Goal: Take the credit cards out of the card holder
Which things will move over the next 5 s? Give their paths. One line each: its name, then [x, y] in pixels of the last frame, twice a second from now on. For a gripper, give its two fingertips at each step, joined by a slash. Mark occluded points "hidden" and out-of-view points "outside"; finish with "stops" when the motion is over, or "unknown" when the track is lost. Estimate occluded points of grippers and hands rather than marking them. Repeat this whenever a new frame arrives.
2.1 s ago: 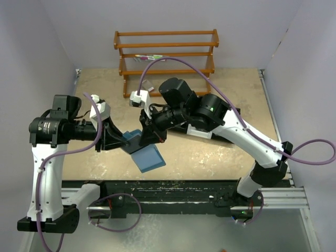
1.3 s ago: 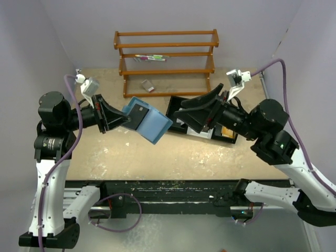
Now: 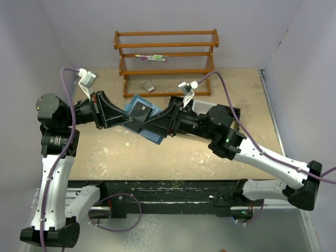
blue card holder: [144, 119] [144, 122] [144, 123] [145, 124] [146, 125] [146, 143] [145, 160] [144, 162] [142, 154] [138, 142] [133, 137]
black credit card: [138, 117] [138, 120] [140, 123] [150, 126] [181, 126] [194, 121] [201, 123] stops
robot's left gripper: [134, 117]/[134, 117] [133, 119]/[133, 119] [133, 121]/[133, 121] [132, 121]/[132, 121] [132, 119]/[132, 119] [128, 136]/[128, 136] [126, 152]/[126, 152] [126, 155]/[126, 155] [128, 147]/[128, 147] [129, 136]/[129, 137] [125, 127]/[128, 142]
robot's right gripper: [141, 124]/[143, 121] [141, 124]/[141, 124] [144, 127]/[144, 127] [149, 132]/[149, 131] [182, 132]/[182, 132] [195, 123]/[195, 123] [203, 120]/[203, 120] [205, 122]/[206, 122] [204, 118]/[212, 117] [196, 108]/[210, 108] [195, 117]/[213, 119]

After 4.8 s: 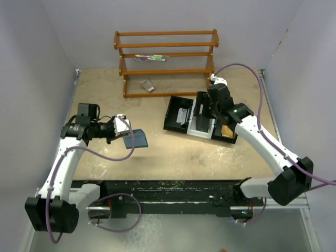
robot's left gripper: [128, 133]/[128, 134] [121, 116]/[128, 132] [95, 108]/[111, 115] [100, 131]/[116, 134] [98, 134]/[115, 136] [96, 134]/[114, 137] [95, 134]/[113, 136] [92, 137]/[111, 137] [97, 136]/[115, 138] stops
robot's right gripper: [195, 110]/[211, 111] [198, 113]/[217, 116] [233, 117]/[251, 127] [248, 120]/[266, 131] [252, 125]/[270, 137] [247, 128]/[265, 139] [238, 129]/[257, 136] [230, 130]/[250, 132] [227, 131]/[247, 132] stops

